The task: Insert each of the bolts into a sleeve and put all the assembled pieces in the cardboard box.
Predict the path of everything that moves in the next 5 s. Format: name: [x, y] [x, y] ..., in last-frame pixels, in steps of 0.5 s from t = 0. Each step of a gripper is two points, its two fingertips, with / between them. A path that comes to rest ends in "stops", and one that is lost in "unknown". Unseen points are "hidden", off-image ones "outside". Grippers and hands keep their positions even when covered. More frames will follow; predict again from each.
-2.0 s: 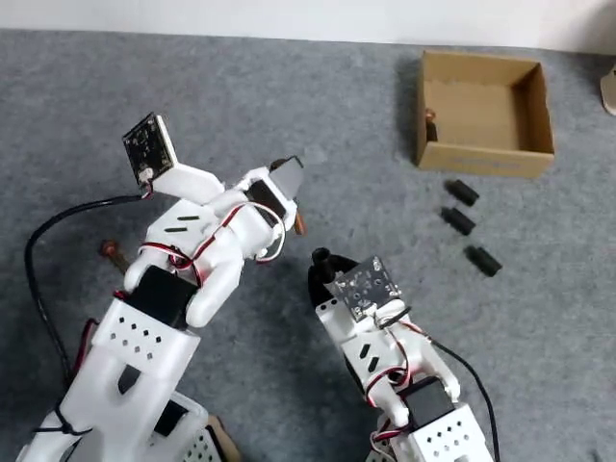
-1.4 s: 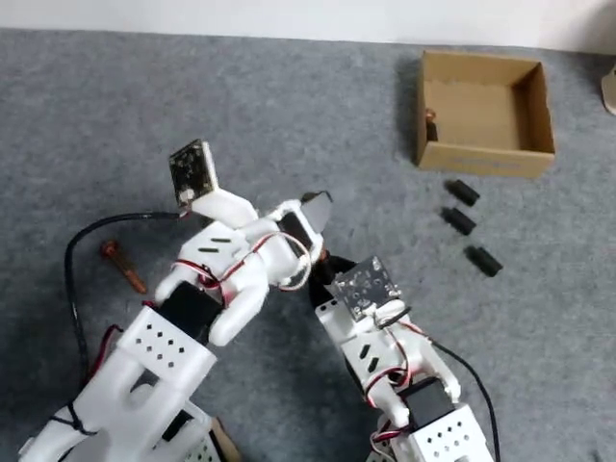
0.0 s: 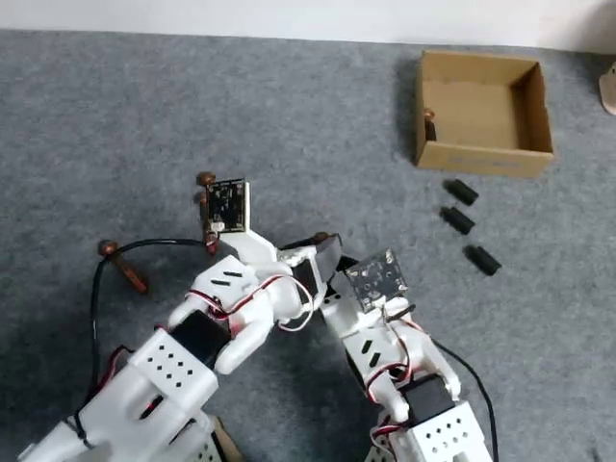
copper bolt: [328, 258] [347, 260] [381, 252] hidden hidden hidden hidden hidden hidden [449, 133] [449, 133]
black sleeve: [333, 271] [350, 269] [382, 256] hidden hidden hidden hidden hidden hidden [452, 136] [452, 136]
left gripper: [321, 240]/[338, 237] [276, 246]/[332, 247] [228, 244]/[315, 249] [212, 241]/[300, 245] [206, 241]/[289, 244] [200, 242]/[280, 245] [200, 248]/[279, 255] [199, 252]/[278, 261] stops
right gripper: [323, 270]/[343, 259] [340, 270]/[360, 261] [371, 261]/[392, 255] [400, 217]/[422, 212] [427, 154]/[449, 151] [449, 104]/[471, 103] [451, 107]/[477, 107] [453, 107]/[484, 108] [455, 101]/[490, 105] [446, 166]/[483, 152] [458, 219]/[490, 195]

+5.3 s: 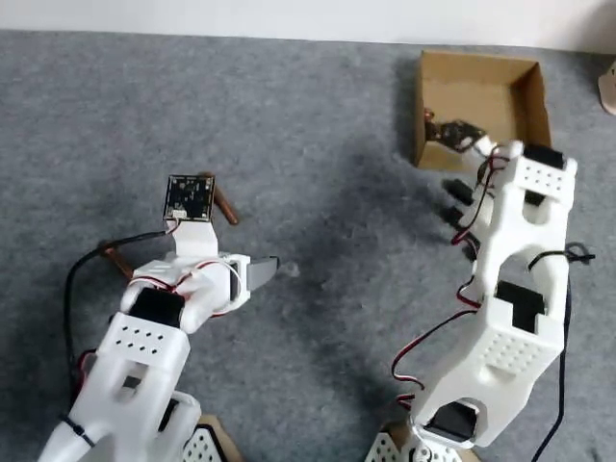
copper bolt: hidden hidden hidden [207, 222] [207, 222] [207, 222] [207, 222] [207, 222] [208, 222] [218, 207] [242, 209]
black sleeve: [458, 220] hidden hidden hidden hidden hidden [436, 234] [430, 246] [402, 253] [373, 261] [361, 269]
left gripper: [199, 252]/[278, 261] [199, 252]/[278, 261] [199, 252]/[278, 261] [194, 250]/[273, 258] [168, 241]/[243, 242] [173, 223]/[230, 219] [180, 220]/[224, 211] [182, 211]/[218, 204] [194, 207]/[216, 203] [208, 190]/[223, 189] [231, 190]/[248, 187]
right gripper: [467, 243]/[496, 216] [456, 237]/[483, 212] [448, 234]/[474, 210] [448, 234]/[472, 212] [445, 229]/[464, 215] [433, 226]/[453, 217] [428, 240]/[448, 230] [420, 252]/[441, 243] [391, 258]/[412, 248] [360, 264]/[382, 255] [349, 272]/[370, 263]

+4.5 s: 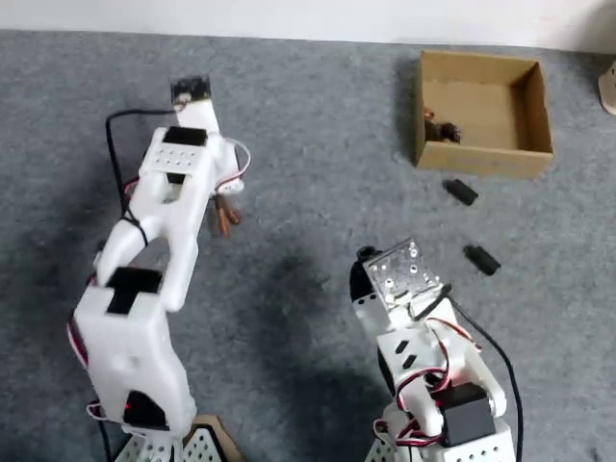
copper bolt: [219, 205] [244, 209] [269, 203] [298, 218] [314, 224] [317, 214] [311, 208] [312, 210] [317, 229] [331, 244] [376, 258]
black sleeve: [371, 262] [360, 269] [344, 250] [335, 254] [329, 256] [329, 257] [328, 256] [321, 262] [330, 258] [339, 262] [378, 269]
left gripper: [209, 189]/[224, 187] [233, 190]/[249, 187] [260, 182]/[276, 177] [286, 196]/[303, 192] [301, 202]/[319, 198] [303, 191]/[322, 187] [300, 184]/[318, 180] [302, 187]/[318, 184] [307, 212]/[325, 208] [289, 229]/[336, 234] [242, 258]/[324, 271]
right gripper: [358, 265]/[380, 256] [348, 272]/[370, 264] [331, 248]/[353, 239] [322, 251]/[343, 241] [317, 253]/[337, 242] [317, 254]/[337, 242] [316, 253]/[336, 242] [308, 259]/[327, 247] [318, 256]/[338, 244] [328, 260]/[350, 249] [364, 261]/[388, 256]

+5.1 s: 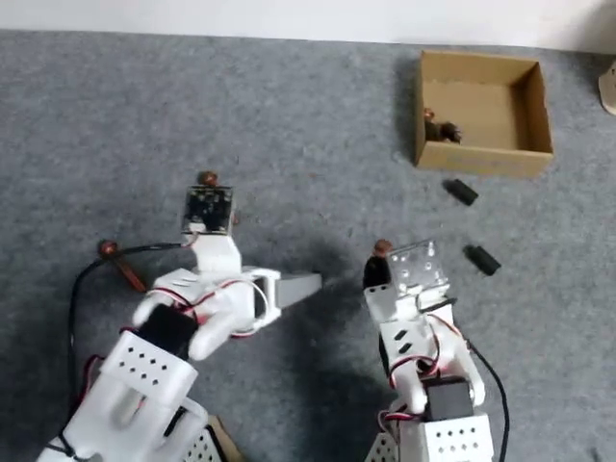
copper bolt: [449, 133] [449, 133] [449, 133] hidden hidden hidden hidden [462, 138] hidden hidden hidden
black sleeve: [452, 136] [452, 136] [452, 136] hidden hidden hidden hidden [468, 141] hidden hidden hidden
copper bolt: [386, 261] [417, 211] [447, 162] [450, 111] [448, 96] hidden hidden [441, 125] stops
black sleeve: [388, 270] hidden hidden hidden hidden hidden hidden [441, 133] stops
left gripper: [231, 265]/[321, 279] [224, 262]/[317, 274] [217, 260]/[313, 269] [219, 260]/[315, 267] [220, 260]/[314, 268] [220, 261]/[313, 271] [220, 261]/[313, 271] [220, 261]/[314, 271] [220, 261]/[315, 270] [216, 259]/[308, 267] [194, 249]/[275, 248]
right gripper: [372, 261]/[397, 257] [405, 215]/[428, 211] [438, 170]/[460, 166] [442, 120]/[464, 116] [437, 111]/[461, 107] [436, 115]/[467, 112] [446, 123]/[482, 118] [462, 162]/[495, 147] [462, 189]/[491, 168] [453, 203]/[477, 181] [452, 200]/[473, 184]

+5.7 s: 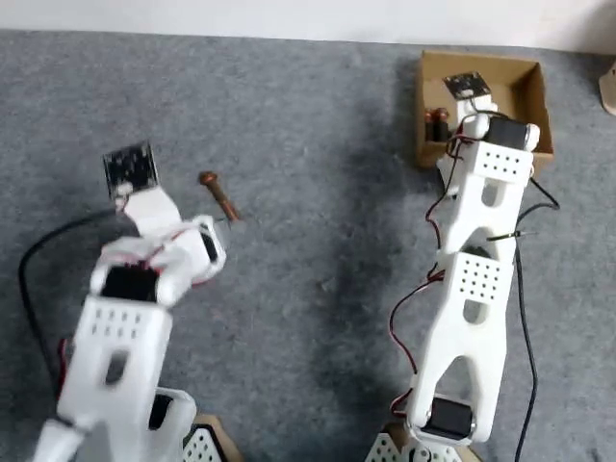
copper bolt: [218, 197] [218, 197] [216, 199] [213, 200] [218, 202] [232, 191] [249, 189] [271, 203] [295, 222] [325, 235] [329, 234]
black sleeve: hidden hidden hidden hidden [423, 209] [392, 237] [366, 255] [351, 265] [338, 274] stops
left gripper: [164, 236]/[229, 221] [191, 197]/[237, 179] [193, 194]/[231, 177] [195, 190]/[225, 176] [204, 189]/[220, 181] [218, 175]/[235, 170] [236, 169]/[254, 166] [259, 181]/[277, 178] [283, 199]/[301, 196] [310, 209]/[328, 204] [314, 204]/[331, 201]
right gripper: [449, 194]/[469, 187] [458, 166]/[478, 160] [454, 157]/[477, 151] [449, 149]/[476, 142] [413, 215]/[436, 205] [381, 242]/[403, 232] [354, 259]/[377, 249] [339, 270]/[361, 258] [326, 278]/[347, 265] stops

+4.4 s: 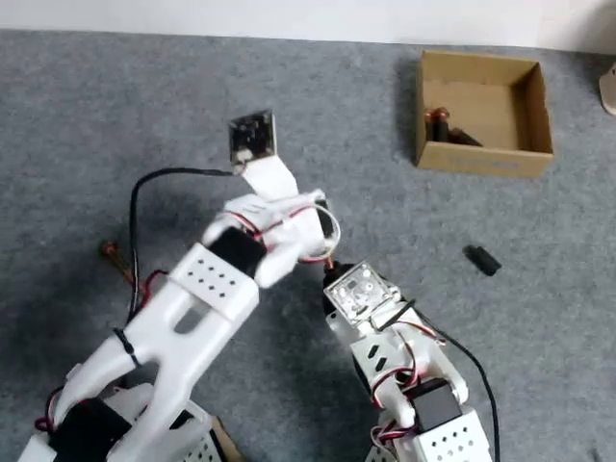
copper bolt: [323, 236] [329, 234] [332, 238] [340, 248] [346, 240] [341, 195] [336, 199] [369, 165] [394, 136] [350, 144] [326, 156]
black sleeve: [338, 275] [339, 275] [346, 273] [354, 274] [363, 267] [357, 243] [356, 244] [387, 214] [409, 192] [370, 198] [352, 204]
left gripper: [309, 211]/[327, 206] [314, 200]/[331, 197] [316, 218]/[334, 215] [322, 231]/[342, 229] [318, 241]/[346, 242] [269, 265]/[336, 282] [231, 231]/[318, 229] [236, 233]/[300, 235] [238, 220]/[304, 219] [243, 168]/[316, 153] [236, 154]/[313, 116]
right gripper: [326, 278]/[347, 266] [327, 278]/[348, 266] [333, 275]/[356, 263] [340, 276]/[363, 265] [349, 265]/[372, 256] [345, 241]/[368, 231] [343, 242]/[367, 232] [372, 209]/[398, 203] [395, 183]/[421, 179] [356, 192]/[381, 183] [338, 201]/[362, 191]

